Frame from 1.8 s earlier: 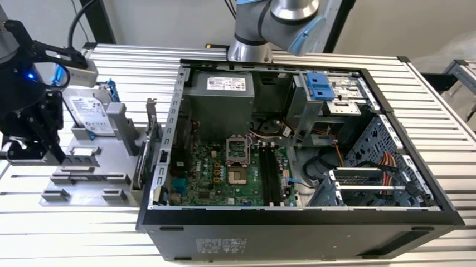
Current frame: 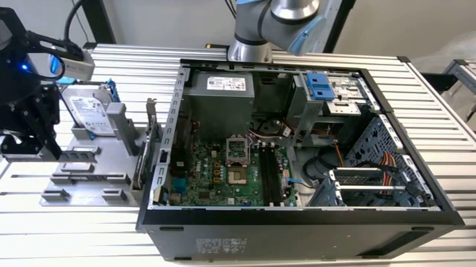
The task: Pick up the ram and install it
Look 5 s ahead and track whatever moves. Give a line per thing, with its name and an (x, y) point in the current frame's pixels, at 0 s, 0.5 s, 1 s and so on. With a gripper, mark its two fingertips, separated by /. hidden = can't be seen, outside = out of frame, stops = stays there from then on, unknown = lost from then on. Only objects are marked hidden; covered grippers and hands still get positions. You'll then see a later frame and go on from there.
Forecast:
RAM stick: (49, 156) (48, 155) (47, 154) (47, 154) (46, 153) (45, 152) (44, 151) (44, 150) stops
gripper: (54, 155)/(54, 155) (53, 154)/(53, 154) (52, 153)/(52, 153) (51, 153)/(51, 153) (51, 152)/(51, 152) (50, 151)/(50, 151) (49, 150)/(49, 150) (48, 149)/(48, 149) stops

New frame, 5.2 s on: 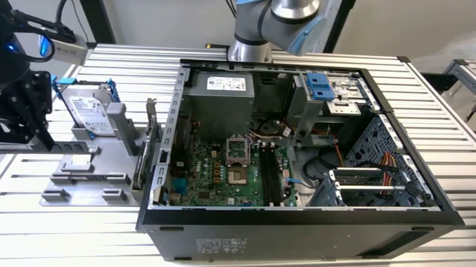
RAM stick: (41, 148) (40, 147) (39, 146) (38, 144) (36, 143) (36, 142) (35, 141) (34, 140) (32, 139) stops
gripper: (46, 146)/(46, 146) (46, 146)/(46, 146) (45, 144)/(45, 144) (44, 143)/(44, 143) (43, 142)/(43, 142) (42, 141)/(42, 141) (41, 139)/(41, 139) (40, 138)/(40, 138) stops

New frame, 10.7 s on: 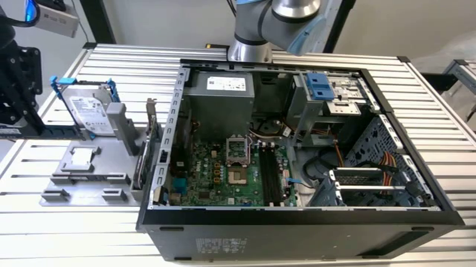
RAM stick: (29, 132) (27, 130) (25, 128) (25, 128) (27, 128) (31, 128) (34, 128) (38, 128) (41, 128) (44, 128) (47, 128)
gripper: (37, 130)/(37, 130) (36, 129)/(36, 129) (33, 126)/(33, 126) (33, 126)/(33, 126) (34, 126)/(34, 126) (38, 126)/(38, 126) (42, 126)/(42, 126) (46, 126)/(46, 126) (49, 126)/(49, 126) (53, 126)/(53, 126) (56, 126)/(56, 126)

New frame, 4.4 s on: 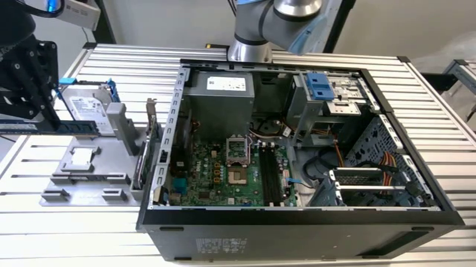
RAM stick: (44, 128) (47, 128) (49, 128) (52, 128) (54, 128) (57, 128) (60, 128) (63, 128) (65, 128) (68, 128) (70, 128)
gripper: (52, 126)/(52, 126) (55, 126)/(55, 126) (58, 126)/(58, 126) (60, 126)/(60, 126) (63, 126)/(63, 126) (65, 126)/(65, 126) (68, 126)/(68, 126) (71, 126)/(71, 126) (74, 126)/(74, 126) (76, 126)/(76, 126) (79, 126)/(79, 126)

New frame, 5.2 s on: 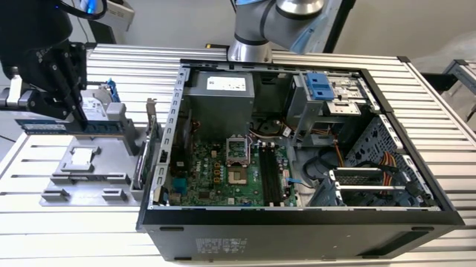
RAM stick: (71, 128) (74, 128) (76, 128) (79, 128) (81, 128) (84, 128) (88, 128) (91, 128) (95, 128) (98, 128) (100, 128)
gripper: (80, 126)/(80, 126) (82, 126)/(82, 126) (85, 126)/(85, 126) (87, 126)/(87, 126) (90, 126)/(90, 126) (92, 126)/(92, 126) (95, 126)/(95, 126) (99, 126)/(99, 126) (102, 127)/(102, 127) (106, 127)/(106, 127) (109, 127)/(109, 127)

